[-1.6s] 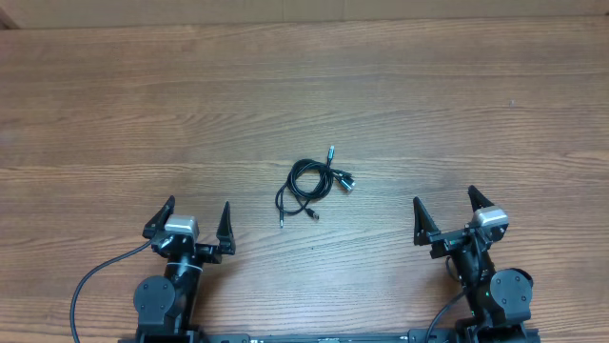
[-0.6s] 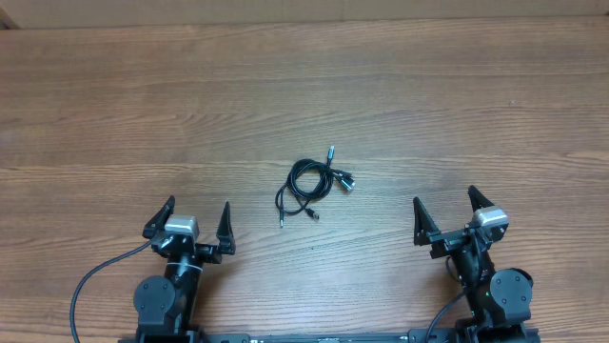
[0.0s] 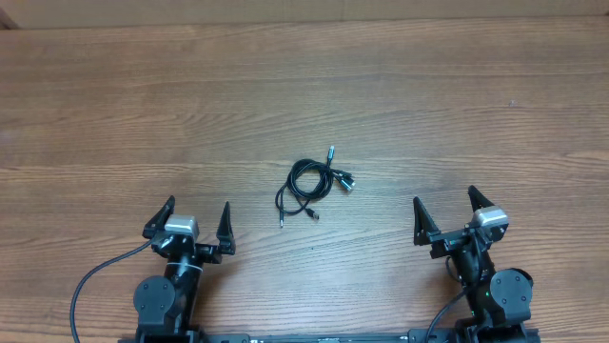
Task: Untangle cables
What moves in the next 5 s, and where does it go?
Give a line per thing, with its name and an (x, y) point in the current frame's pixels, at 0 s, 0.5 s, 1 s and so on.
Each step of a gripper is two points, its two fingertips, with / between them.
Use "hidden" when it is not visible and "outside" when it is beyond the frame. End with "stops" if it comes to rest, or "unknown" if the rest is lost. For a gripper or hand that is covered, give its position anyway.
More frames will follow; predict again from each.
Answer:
robot's left gripper: (176, 200)/(227, 205) (176, 200)/(226, 205) (167, 202)/(218, 202) (172, 205)/(221, 205) (167, 185)/(218, 183) (206, 131)/(256, 138) (251, 157)/(293, 172) (260, 162)/(299, 175) (283, 167)/(310, 178) (291, 182)/(301, 186) (295, 174)/(296, 174)

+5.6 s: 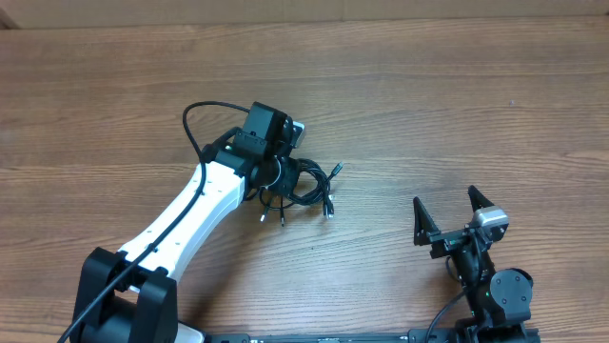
tangled black cable bundle: (303, 187) (304, 188) (305, 191) (331, 193) (352, 198) (363, 197) (369, 191) (372, 189) (368, 182) (352, 163) (346, 189)
robot's left gripper: (289, 175)/(291, 176) (289, 176)/(291, 176) (297, 177)/(298, 178) (328, 175)/(329, 176) (343, 179)/(344, 180) (362, 173)/(362, 173) (368, 171)/(368, 171) (371, 166)/(371, 166) (368, 169)/(369, 169) (343, 138)/(343, 138) (334, 172)/(334, 172)
robot's right gripper: (419, 198)/(468, 188) (420, 197)/(466, 189) (407, 208)/(446, 196) (398, 200)/(438, 192) (386, 172)/(421, 163) (388, 188)/(403, 186) (390, 193)/(397, 193) (392, 198)/(396, 198) (395, 199)/(396, 199) (420, 218)/(432, 221) (414, 171)/(433, 175)

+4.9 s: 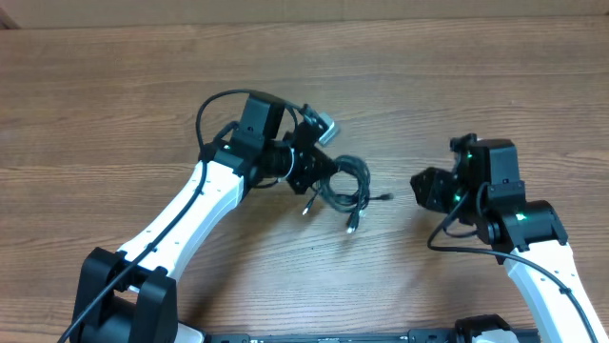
tangled black cable bundle: (344, 187) (355, 198) (361, 198) (361, 197) (359, 196) (358, 195) (354, 194) (348, 193) (349, 195) (351, 197) (357, 197)
robot's left gripper: (335, 168)/(335, 168) (351, 176)/(351, 177) (358, 175)/(358, 176) (359, 175)/(359, 176) (359, 175)/(359, 175) (358, 175)/(358, 175) (346, 168)/(346, 168) (343, 174)/(343, 174) (347, 176)/(347, 176) (349, 178)/(350, 178) (359, 177)/(359, 178)
robot's right gripper: (415, 180)/(434, 184) (397, 181)/(405, 182) (380, 201)/(385, 201) (383, 201)/(388, 201) (380, 203)/(383, 203) (380, 203)/(380, 203) (427, 221)/(427, 221) (391, 192)/(397, 192) (368, 205)/(373, 204) (371, 201)/(376, 200) (371, 205)/(380, 203)

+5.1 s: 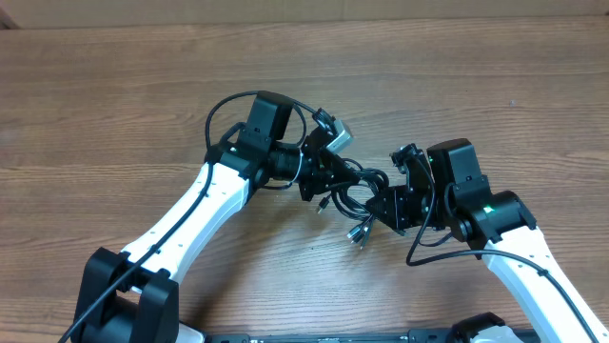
tangled black cable bundle: (359, 197) (361, 199) (363, 201) (354, 196) (349, 193) (350, 191) (351, 193) (350, 196) (350, 201) (351, 209) (348, 204)
robot's left gripper: (359, 179)/(359, 179) (359, 181)/(359, 181) (356, 178)/(356, 178) (349, 175)/(349, 175) (344, 170)/(344, 170) (349, 171)/(349, 171) (351, 172)/(351, 173) (345, 174)/(346, 175) (346, 181)/(346, 182) (350, 188)/(350, 188) (346, 180)/(346, 180)
robot's right gripper: (371, 205)/(379, 203) (381, 213)/(381, 213) (384, 207)/(384, 207) (375, 205)/(378, 204) (373, 200)/(376, 200) (374, 200)/(374, 200) (413, 215)/(413, 215) (382, 201)/(391, 201) (369, 204)/(380, 200) (370, 200)/(379, 196) (367, 197)/(376, 192)

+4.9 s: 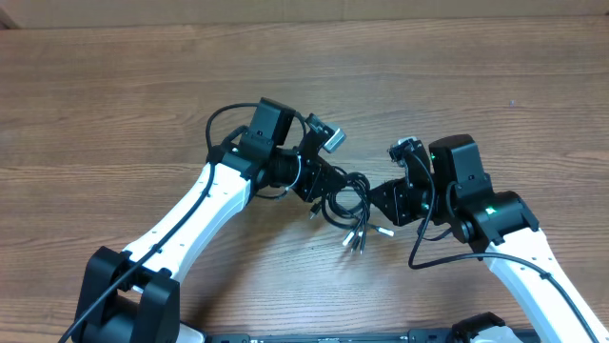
tangled black cable bundle: (347, 204) (351, 203) (351, 202) (340, 203) (304, 193) (254, 169) (254, 169) (254, 169) (254, 168) (256, 165) (260, 162)
robot's left gripper: (346, 182)/(346, 182) (349, 182)/(349, 182) (352, 183)/(353, 184) (343, 184)/(343, 184) (306, 182)/(307, 182) (240, 141)/(240, 141) (276, 158)/(289, 163) (237, 146)/(268, 148) (225, 118)/(257, 122) (235, 135)/(260, 144) (250, 147)/(250, 147)
robot's right gripper: (371, 195)/(380, 192) (365, 196)/(374, 191) (371, 193)/(371, 193) (398, 197)/(399, 197) (376, 200)/(379, 200) stops

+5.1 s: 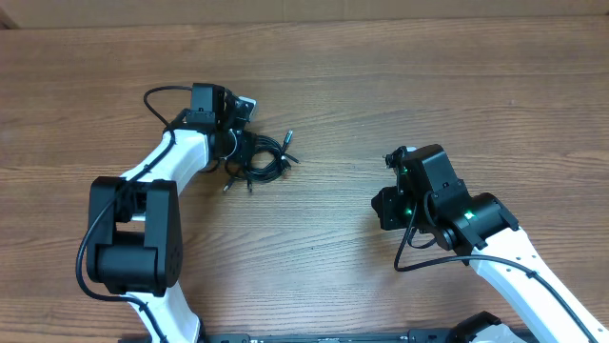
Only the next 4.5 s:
tangled black cable bundle: (261, 161) (272, 132) (295, 154) (318, 176) (337, 192) (338, 185) (346, 181) (343, 181) (322, 189) (301, 196)
robot's left gripper: (250, 147)/(250, 147) (259, 116)/(259, 116) (315, 163)/(316, 163) (333, 168)/(334, 168) (337, 171)/(338, 171) (344, 173)/(344, 173) (343, 172)/(343, 172) (340, 197)/(340, 197) (300, 188)/(300, 188) (261, 178)/(289, 181)
robot's right gripper: (377, 204)/(382, 203) (367, 192)/(372, 191) (339, 198)/(347, 195) (334, 195)/(343, 197) (336, 178)/(342, 183) (339, 172)/(344, 180) (342, 161)/(345, 167) (365, 158)/(368, 165) (375, 199)/(378, 201) (366, 205)/(372, 208)

